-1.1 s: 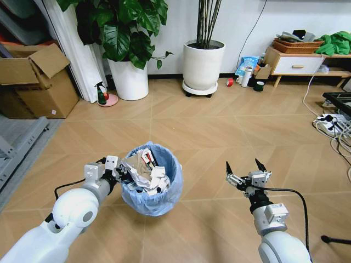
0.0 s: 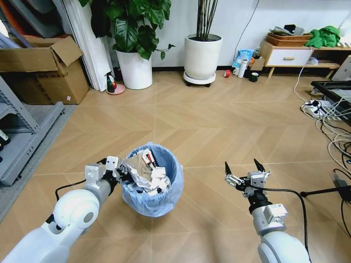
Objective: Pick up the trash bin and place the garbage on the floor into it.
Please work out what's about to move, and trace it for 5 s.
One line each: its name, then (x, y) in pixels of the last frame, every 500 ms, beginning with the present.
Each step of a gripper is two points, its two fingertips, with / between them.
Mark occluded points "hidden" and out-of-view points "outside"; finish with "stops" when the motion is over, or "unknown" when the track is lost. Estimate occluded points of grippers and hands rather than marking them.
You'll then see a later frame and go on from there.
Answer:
trash bin with blue liner: (152, 179) (152, 179) (154, 179) (154, 179) (137, 185) (125, 191) (121, 194) stops
robot's left gripper: (129, 165)/(129, 165) (129, 165)/(129, 165) (129, 165)/(129, 165) (129, 165)/(129, 165) (116, 169)/(116, 169) (97, 190)/(97, 190) (97, 192)/(97, 192) (96, 191)/(102, 188) (86, 183)/(103, 174) (70, 157)/(95, 151) (87, 167)/(116, 167)
robot's right gripper: (252, 160)/(227, 163) (252, 161)/(227, 164) (251, 161)/(227, 164) (251, 161)/(227, 164) (252, 160)/(227, 163) (252, 159)/(228, 162) (253, 159)/(228, 162) (255, 158)/(230, 160) (259, 154)/(234, 156) (277, 148)/(251, 147) (275, 155)/(247, 155)

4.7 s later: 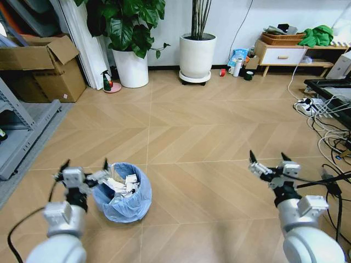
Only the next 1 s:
robot's left gripper: (73, 159)/(102, 157) (97, 166)/(124, 166) (98, 172)/(125, 172)

